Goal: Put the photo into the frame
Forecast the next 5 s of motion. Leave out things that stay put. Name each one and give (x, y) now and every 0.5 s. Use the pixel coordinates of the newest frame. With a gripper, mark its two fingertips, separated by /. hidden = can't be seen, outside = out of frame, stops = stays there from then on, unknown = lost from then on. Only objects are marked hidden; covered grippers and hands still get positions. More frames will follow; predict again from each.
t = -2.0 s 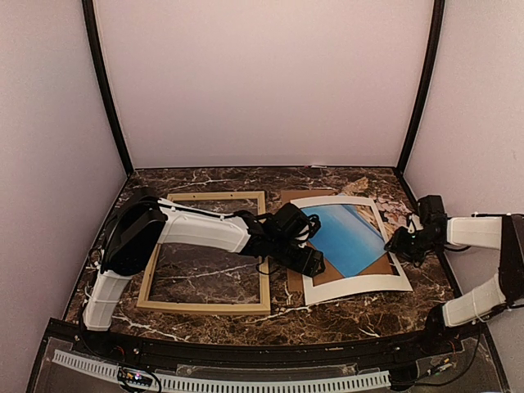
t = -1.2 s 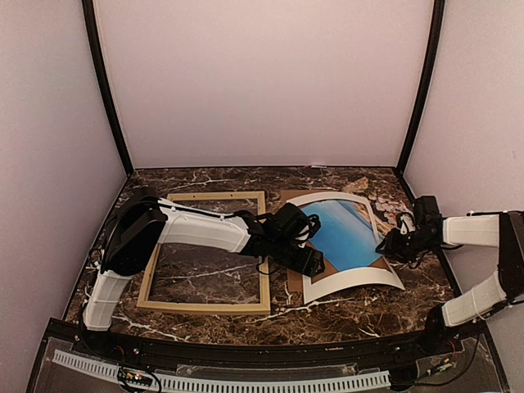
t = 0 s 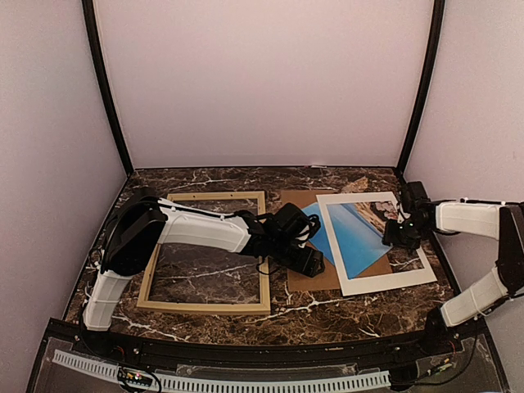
white mat border: (371, 241) (371, 241) (371, 241) (365, 242) (354, 243) (351, 244) (347, 243) (341, 241) (338, 237) stops
robot's left gripper: (303, 262)/(324, 270) (302, 261)/(325, 271) (302, 261)/(325, 271) (302, 260)/(324, 270) (301, 260)/(324, 268) (300, 259)/(323, 267) (297, 256)/(319, 263) (291, 253)/(313, 257) stops
robot's right gripper: (384, 240)/(399, 244) (406, 231)/(423, 239) (404, 233)/(420, 241) (401, 233)/(415, 242) (390, 238)/(404, 248) (391, 240)/(405, 248) (385, 242)/(395, 250) (380, 248)/(388, 255) (374, 250)/(382, 257) (365, 253)/(373, 256) (370, 253)/(373, 255)

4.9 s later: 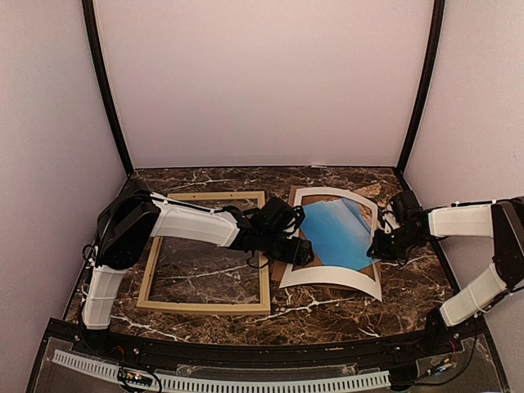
white mat border: (335, 234) (336, 234) (336, 232) (332, 219) (328, 209) (327, 207) (327, 210) (329, 208) (331, 211) (332, 213) (325, 218)
robot's left gripper: (290, 253)/(312, 258) (290, 253)/(312, 258) (287, 252)/(311, 258) (284, 224)/(309, 228) (286, 216)/(308, 215) (288, 214)/(310, 212) (280, 215)/(304, 215) (284, 218)/(303, 215) (288, 215)/(298, 211) (292, 212)/(295, 211) (286, 219)/(286, 219)
robot's right gripper: (368, 254)/(373, 255) (374, 250)/(374, 250) (378, 248)/(378, 248) (379, 236)/(379, 236) (372, 231)/(372, 231) (370, 227)/(370, 227) (371, 223)/(371, 223) (373, 226)/(373, 226) (375, 228)/(375, 228) (374, 229)/(374, 229) (365, 228)/(373, 228)

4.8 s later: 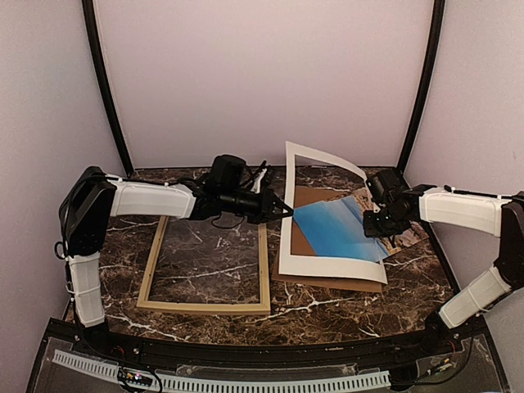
white mat border: (332, 213) (309, 230) (250, 217) (216, 238) (209, 243) (207, 245) stops
robot's left gripper: (293, 213)/(293, 213) (275, 220)/(275, 220) (216, 207)/(216, 207) (173, 227)/(173, 227) (163, 234)/(163, 234) (160, 241)/(160, 241) (164, 244)/(164, 244) (162, 245)/(162, 245) (159, 244)/(160, 244) (158, 246)/(164, 247) (151, 245)/(170, 248)
robot's right gripper: (372, 229)/(374, 229) (358, 227)/(370, 227) (355, 226)/(367, 227) (349, 233)/(361, 232) (345, 235)/(356, 235) stops

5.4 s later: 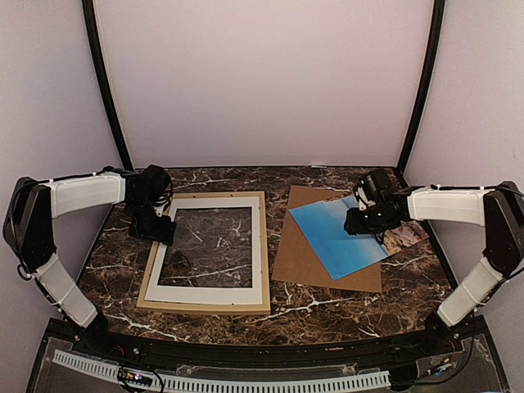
robot's left gripper: (147, 238)/(171, 244) (160, 260)/(185, 268) (162, 289)/(187, 291) (165, 294)/(190, 296) (165, 292)/(191, 295) (187, 273)/(213, 279) (236, 292)/(260, 304) (241, 294)/(264, 306) (252, 267)/(275, 282) (280, 220)/(302, 232) (292, 233)/(311, 244)
robot's right gripper: (346, 227)/(359, 227) (349, 231)/(363, 231) (350, 234)/(363, 234) (350, 236)/(364, 237) (350, 236)/(364, 236) (348, 236)/(365, 237) (348, 236)/(365, 236) (347, 236)/(365, 236) (358, 236)/(376, 237) (386, 237)/(402, 246) (412, 216)/(426, 227)

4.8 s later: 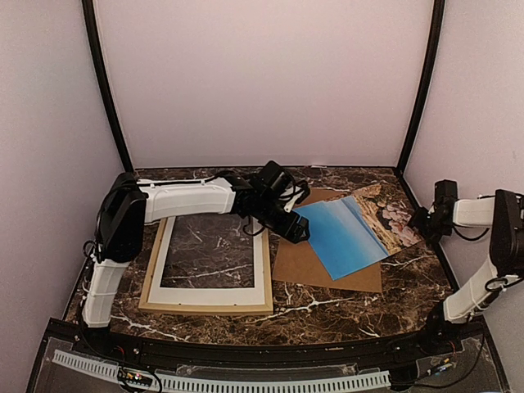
beach photo: (358, 226) (358, 226) (357, 226) (352, 228) (349, 228) (348, 228) (341, 227) (332, 225) (327, 223) (327, 221) (327, 219)
robot's left gripper: (289, 226)/(309, 238) (295, 240)/(315, 248) (296, 239)/(316, 248) (294, 244)/(315, 250) (291, 240)/(312, 245) (287, 241)/(309, 242) stops
robot's right gripper: (409, 224)/(423, 235) (408, 205)/(421, 215) (402, 206)/(414, 216) (394, 223)/(405, 233) (396, 229)/(409, 239) (402, 230)/(415, 239) (395, 234)/(406, 242) (386, 236)/(393, 245) (381, 237)/(386, 245) (374, 236)/(379, 246) (370, 232)/(375, 242)

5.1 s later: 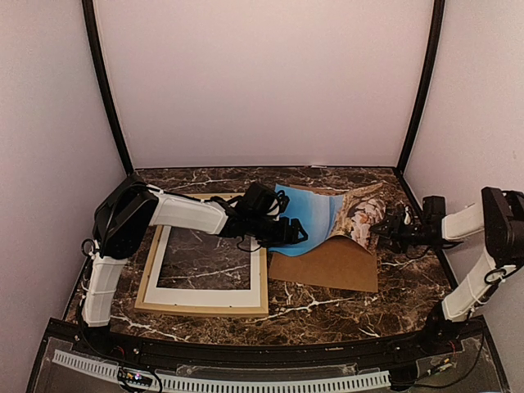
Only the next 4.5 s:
beach photo: (327, 218) (327, 217) (327, 217) (329, 221) (330, 222) (344, 209) (364, 160) (344, 153) (299, 184) (255, 215)
robot's left gripper: (286, 242)/(307, 239) (286, 242)/(307, 240) (287, 241)/(308, 243) (288, 241)/(310, 244) (288, 241)/(310, 244) (282, 243)/(303, 248) (272, 184)/(295, 189) (241, 179)/(263, 178) (195, 167)/(215, 160) (172, 191)/(190, 180)
robot's right gripper: (371, 229)/(376, 239) (372, 224)/(377, 234) (374, 219)/(379, 229) (374, 217)/(378, 226) (378, 221)/(380, 225) (389, 204)/(389, 204) (384, 132)/(384, 132) (337, 131)/(337, 131) (290, 171)/(290, 171) (272, 221)/(272, 221)

